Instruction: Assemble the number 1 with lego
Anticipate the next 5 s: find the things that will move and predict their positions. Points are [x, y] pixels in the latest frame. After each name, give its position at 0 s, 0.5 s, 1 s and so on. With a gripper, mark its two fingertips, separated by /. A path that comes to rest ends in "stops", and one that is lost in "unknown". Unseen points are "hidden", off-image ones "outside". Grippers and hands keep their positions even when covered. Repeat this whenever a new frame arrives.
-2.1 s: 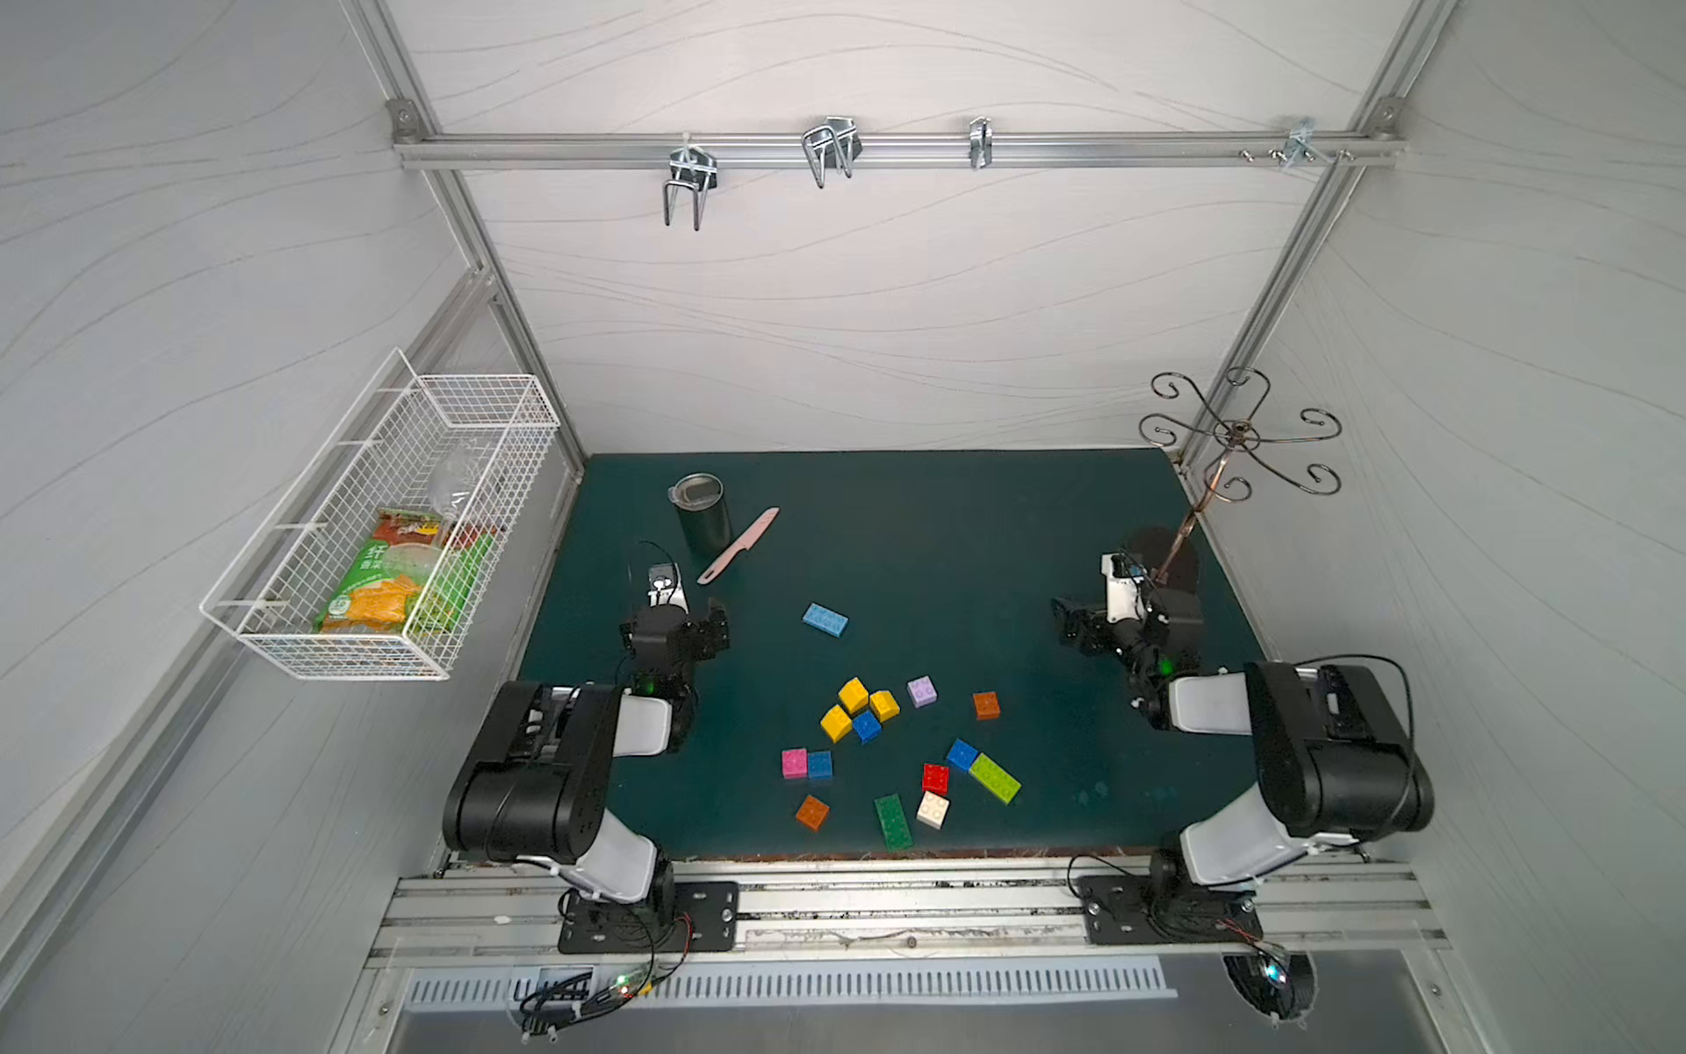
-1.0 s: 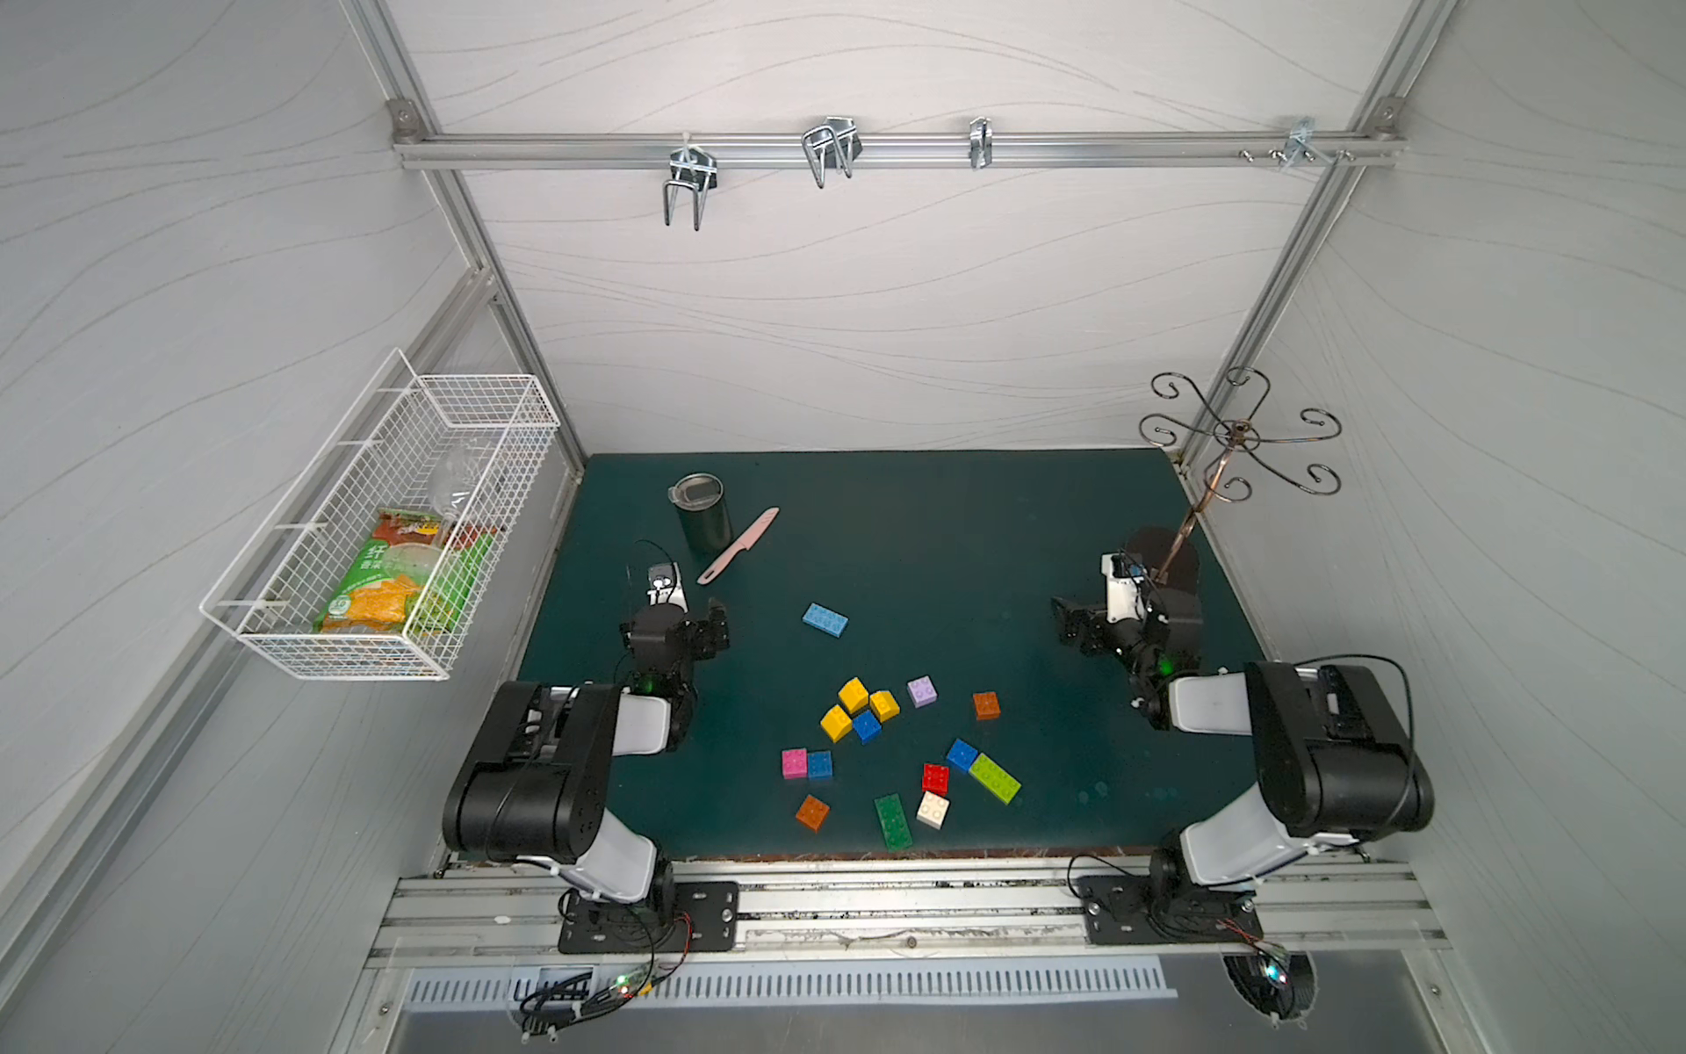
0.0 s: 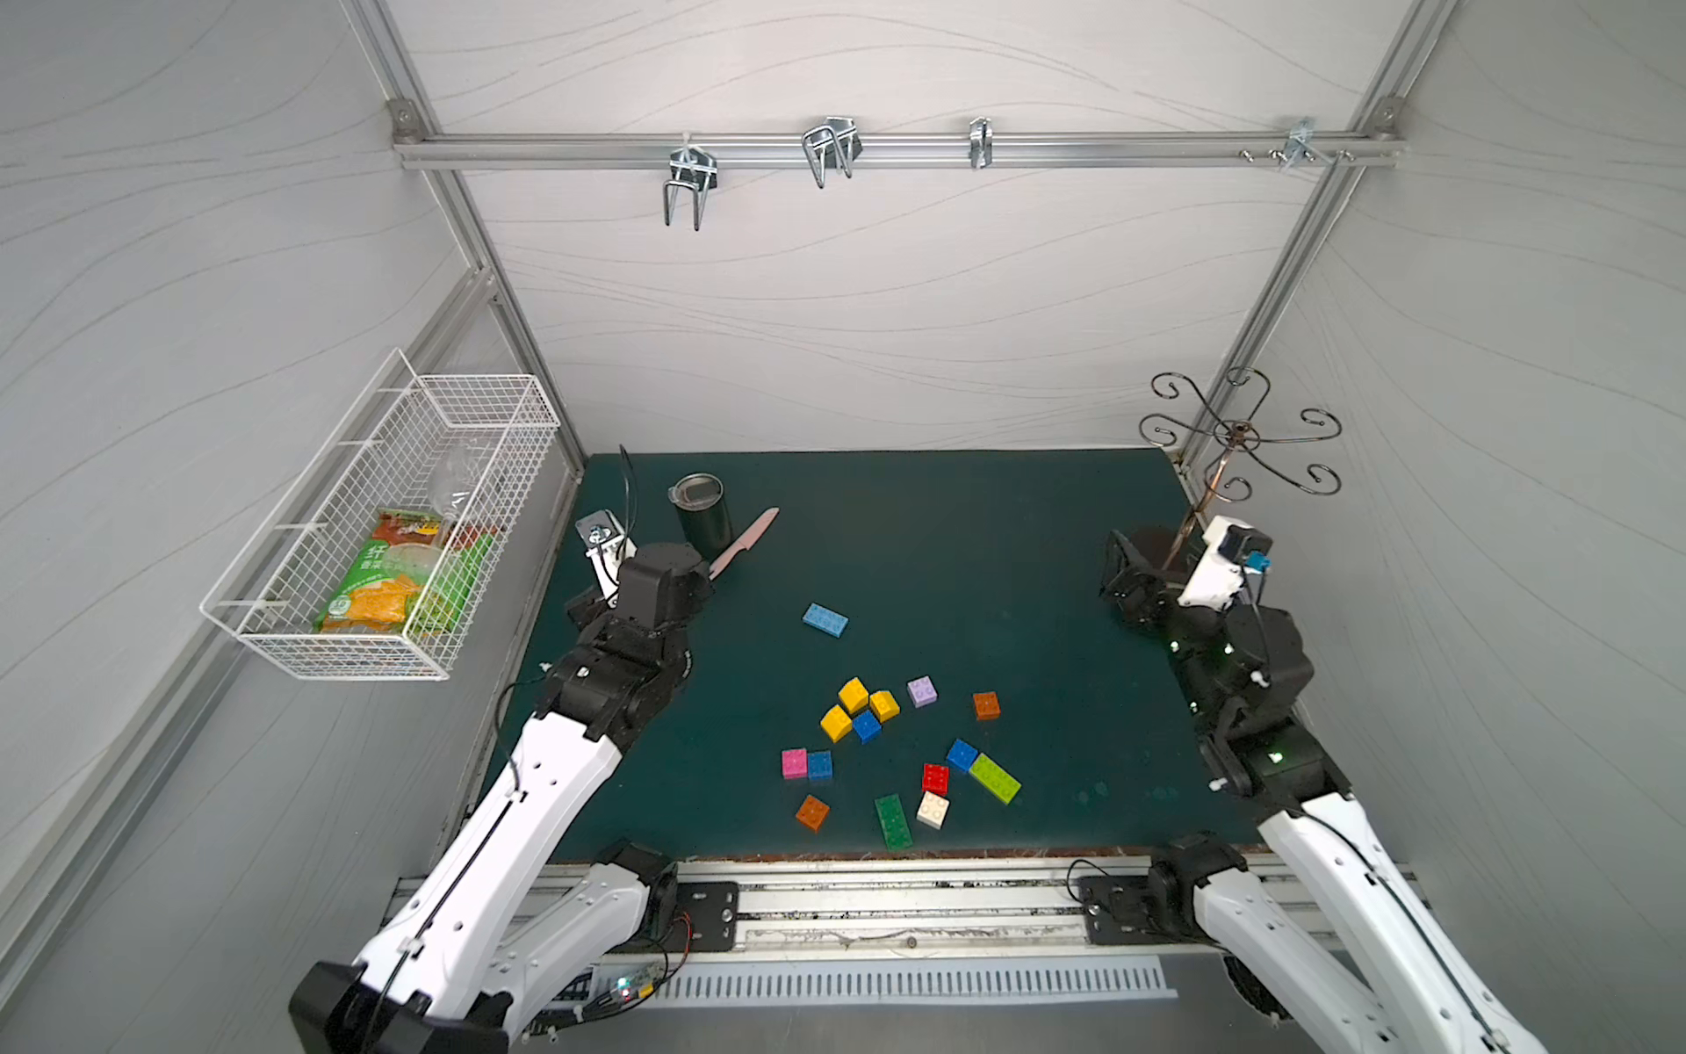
light blue long brick: [825, 619] [825, 619] [825, 619] [825, 619] [825, 619] [826, 620] [833, 622] hidden hidden [872, 625] [891, 634]
left gripper: [587, 624]/[574, 603] [665, 664]/[648, 626] [712, 688]/[694, 640] stops
right gripper: [1104, 588]/[1114, 538] [970, 647]/[1019, 623] [871, 669]/[943, 663] [823, 636]/[898, 634] [786, 610]/[860, 612] [790, 619]/[857, 616] [811, 634]/[873, 628] [838, 645]/[913, 631] [836, 639]/[906, 616] [846, 634]/[906, 612] [866, 637]/[925, 629]

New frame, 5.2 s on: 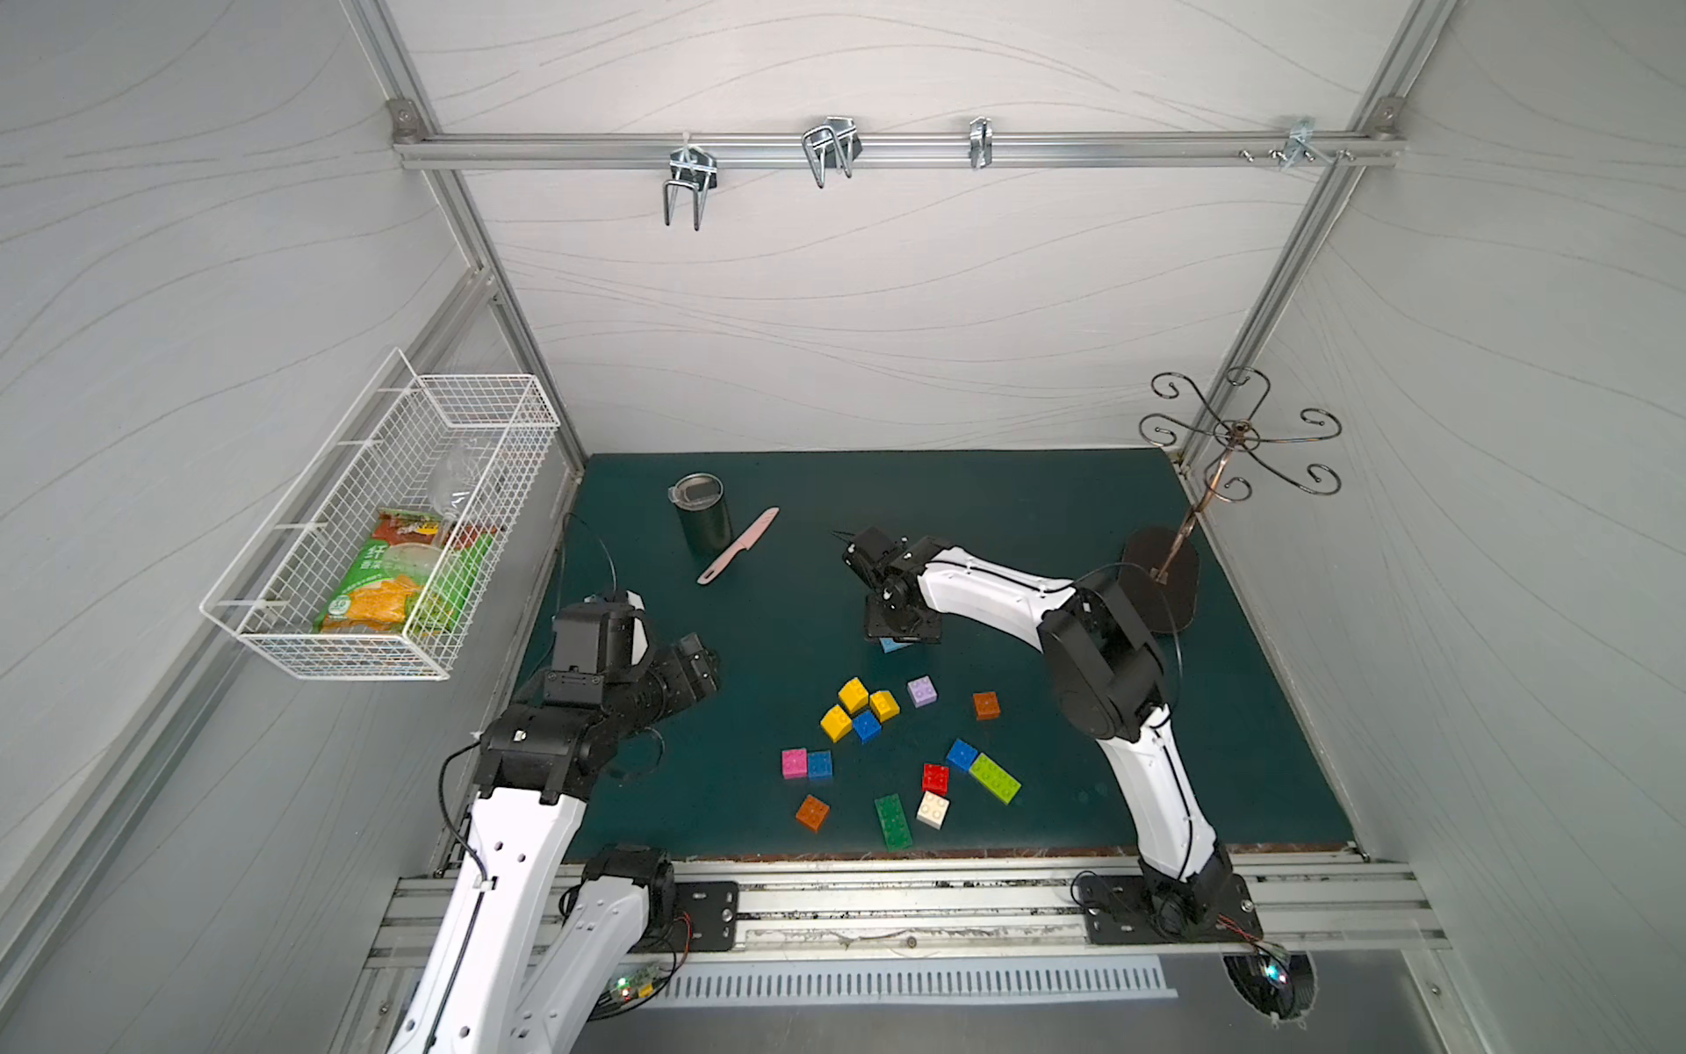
lavender square brick: [922, 690] [922, 690] [922, 690] [923, 691] [922, 683] [916, 654] [911, 635] stops
right gripper: [875, 638]/[933, 635] [892, 648]/[969, 648] [900, 678]/[965, 670] [906, 697]/[951, 685] [907, 688]/[941, 678] [900, 659]/[934, 649] [896, 640]/[930, 629] stops

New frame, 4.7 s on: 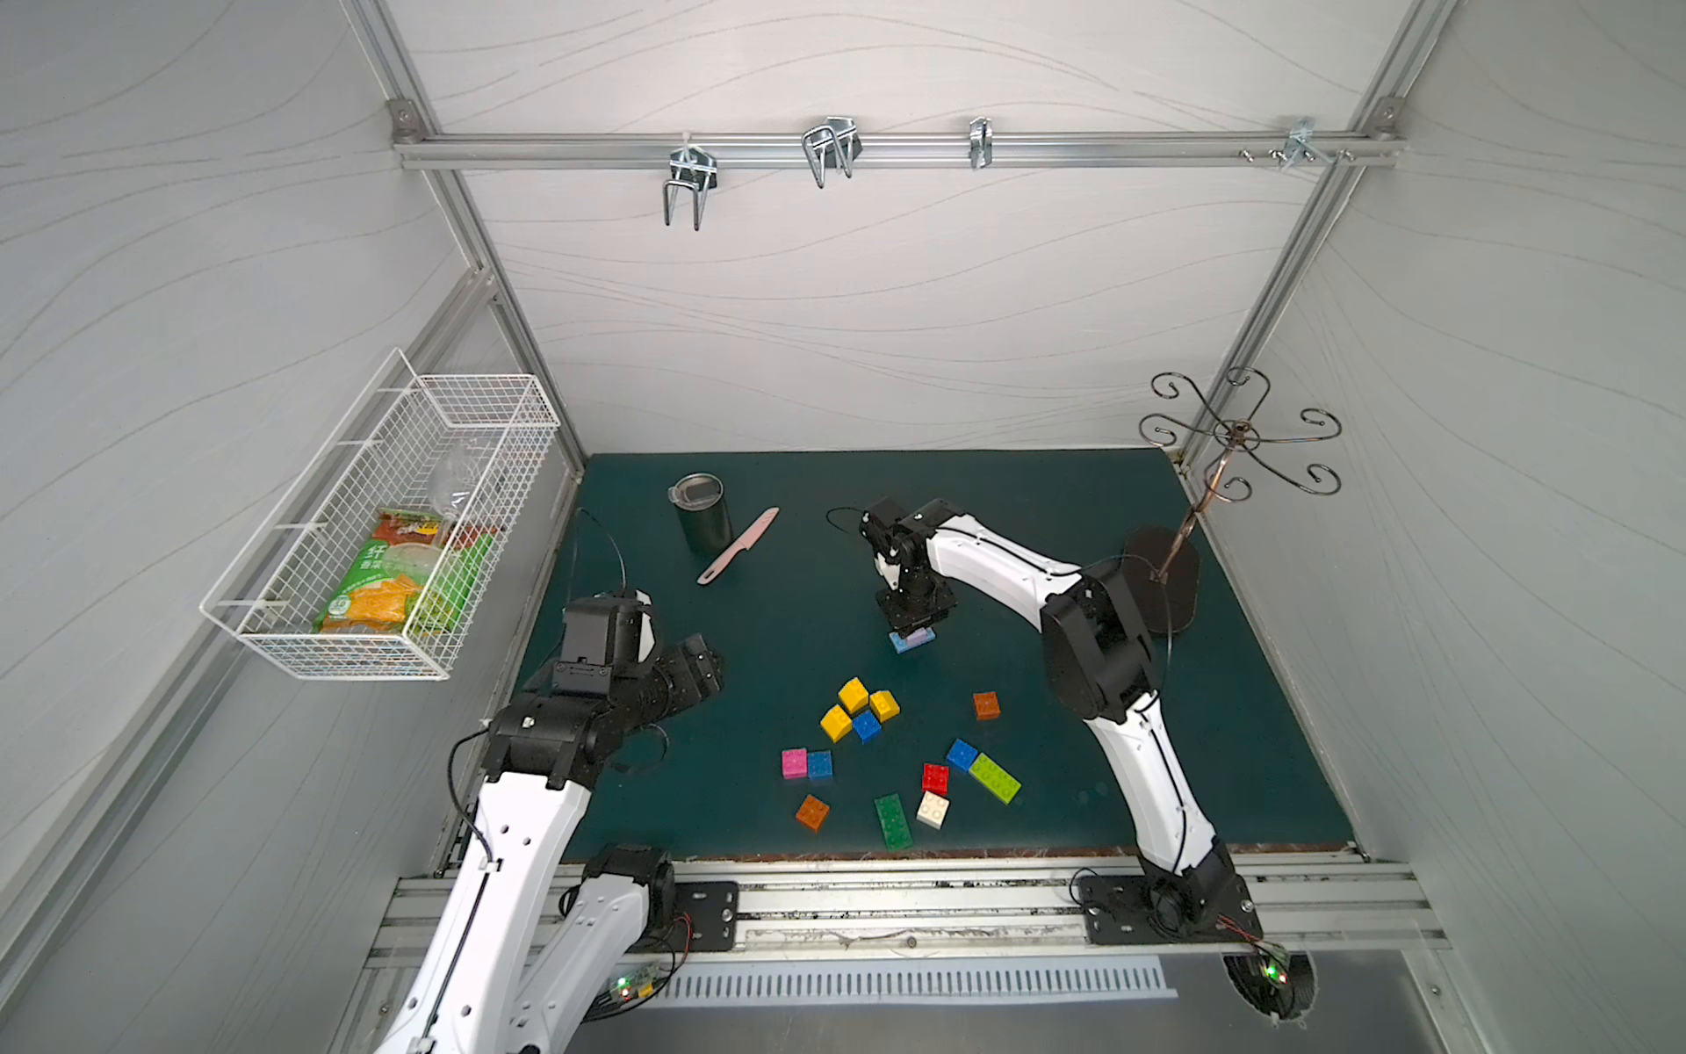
orange square brick: [985, 704] [985, 704] [985, 704] [985, 704] [986, 705] [987, 706] [972, 681] [929, 635] stops
right gripper: [896, 632]/[930, 624] [893, 630]/[930, 627] [891, 637]/[954, 636] [938, 661]/[1013, 661] [969, 704]/[1033, 704] [968, 700]/[1010, 700] [954, 675]/[993, 675] [910, 632]/[949, 632] [903, 631]/[941, 631] stops

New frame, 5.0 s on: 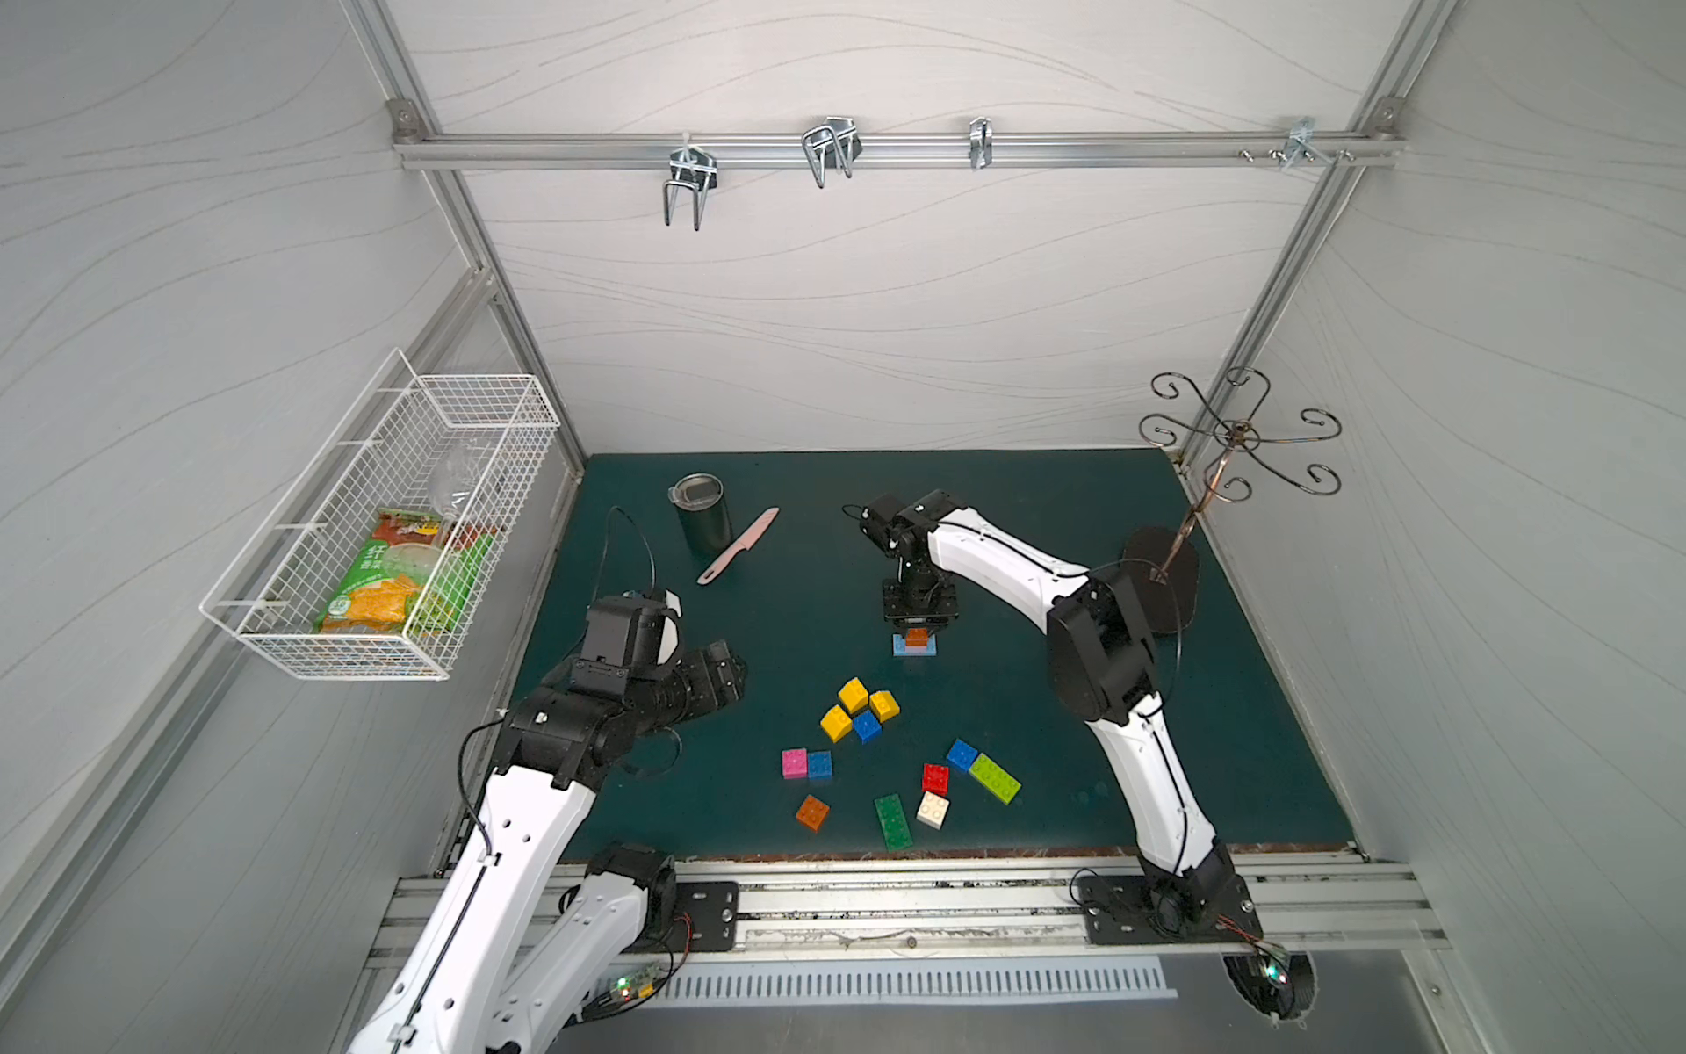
right gripper: [898, 627]/[935, 627] [898, 627]/[935, 627] [896, 629]/[937, 629] [880, 630]/[959, 624] [956, 711]/[1041, 714] [977, 793]/[1046, 804] [977, 772]/[1033, 785] [951, 756]/[1020, 772] [940, 759]/[1012, 777] [934, 749]/[998, 764] [929, 745]/[988, 756]

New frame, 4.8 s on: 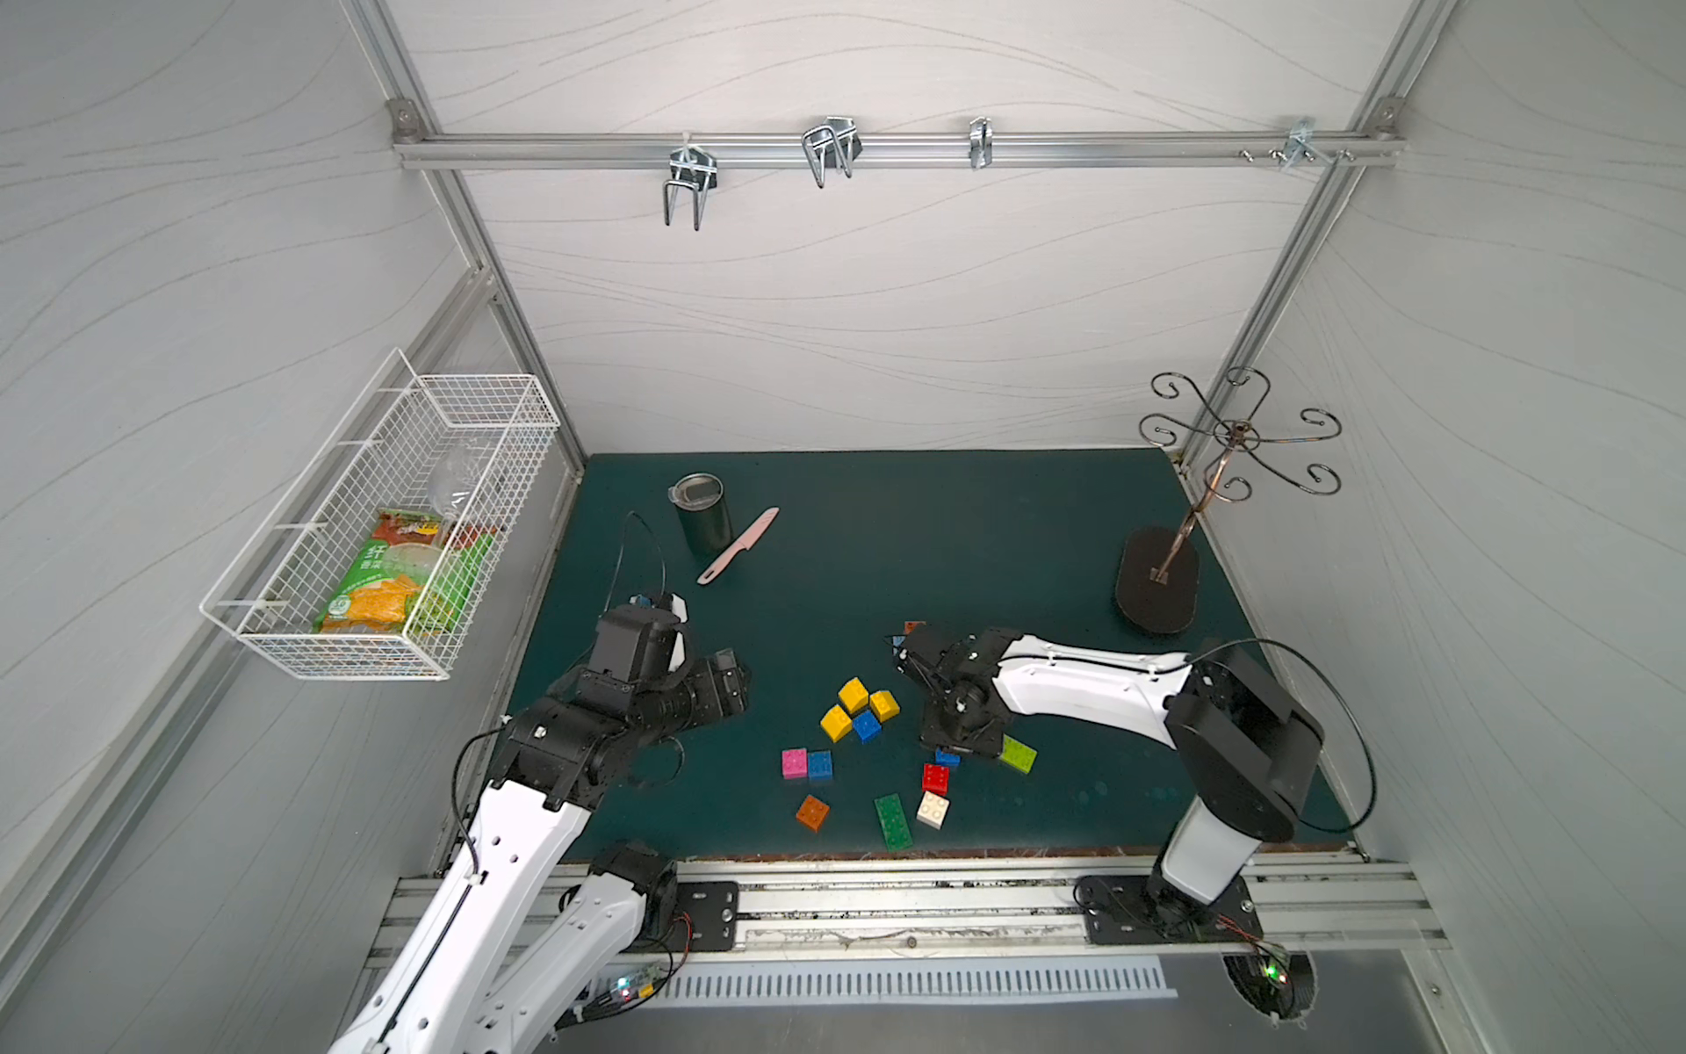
blue square brick: [948, 754] [950, 752] [951, 751] [951, 740] [935, 656] [919, 635] stops
right gripper: [930, 743]/[991, 756] [928, 748]/[984, 756] [928, 751]/[978, 755] [930, 740]/[972, 743] [914, 653]/[959, 656] [898, 630]/[940, 630] stops

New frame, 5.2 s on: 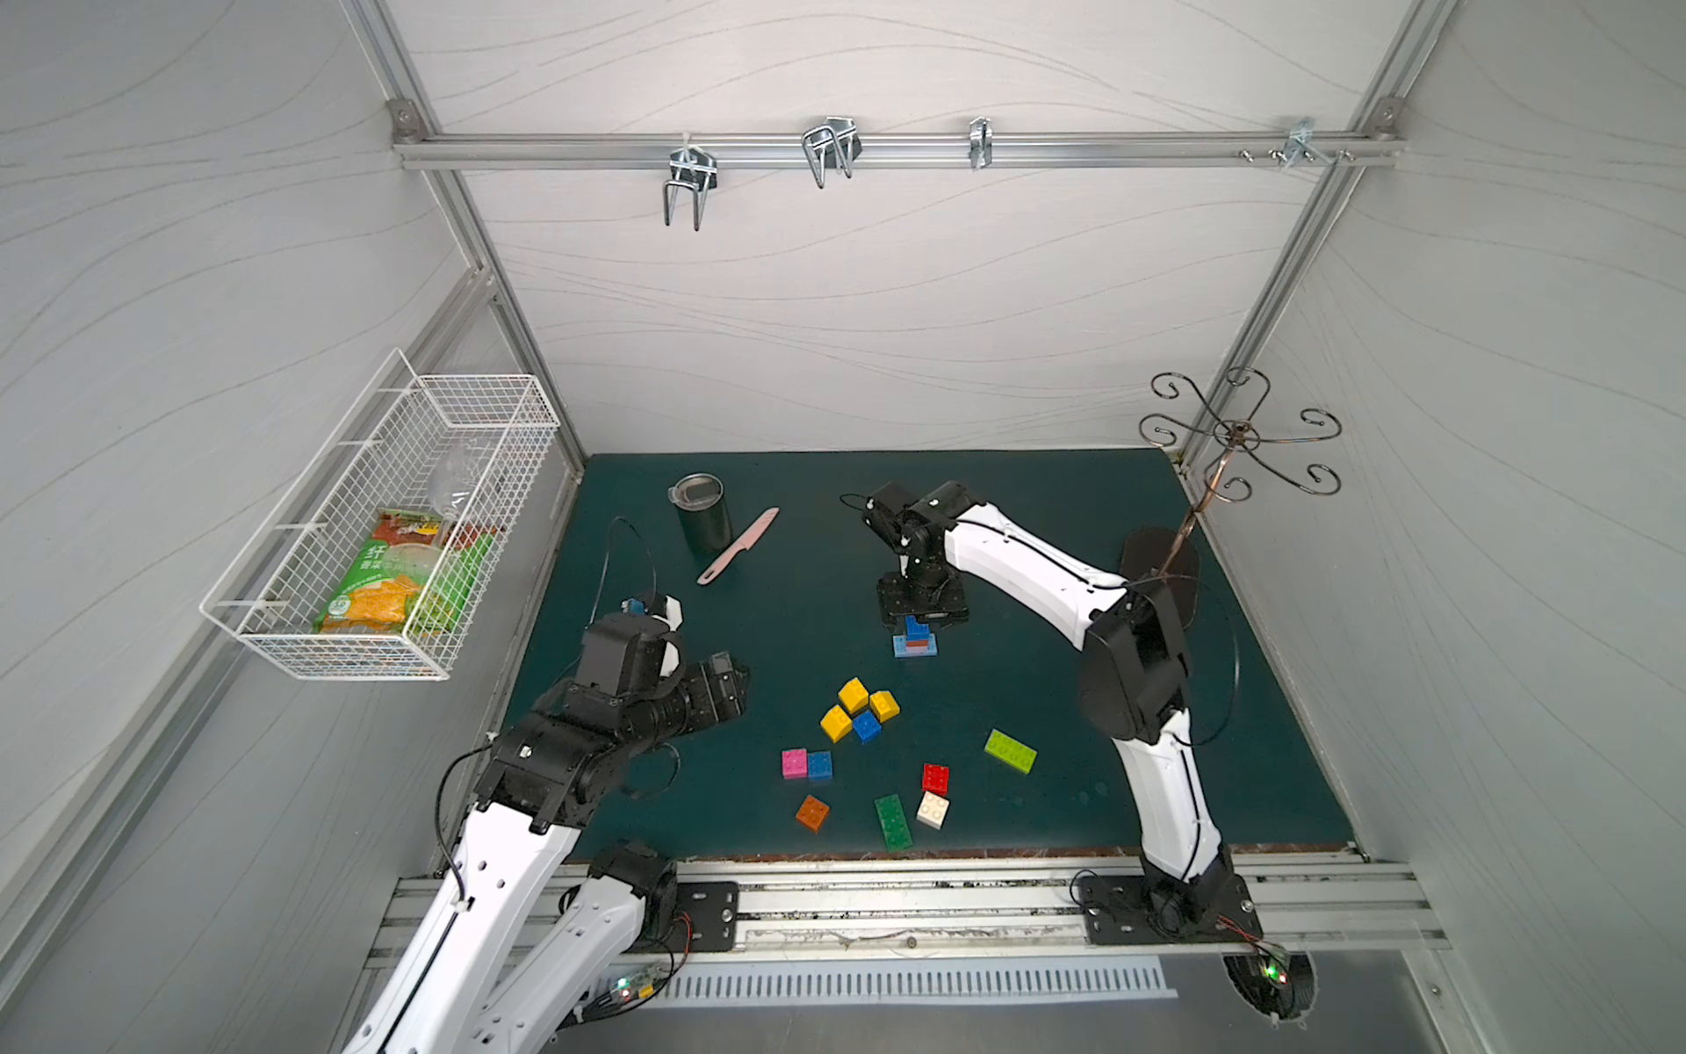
yellow square brick: [882, 704] [882, 704] [889, 705] [903, 704] [920, 699] stops
right gripper: [885, 624]/[962, 619] [867, 678]/[948, 671] [869, 707]/[944, 693] [893, 712]/[963, 698] [926, 702]/[1001, 698] [966, 662]/[1025, 680] [952, 645]/[1002, 659] [922, 645]/[970, 660] [909, 651]/[956, 667] [922, 672]/[979, 689] [926, 691]/[985, 706]

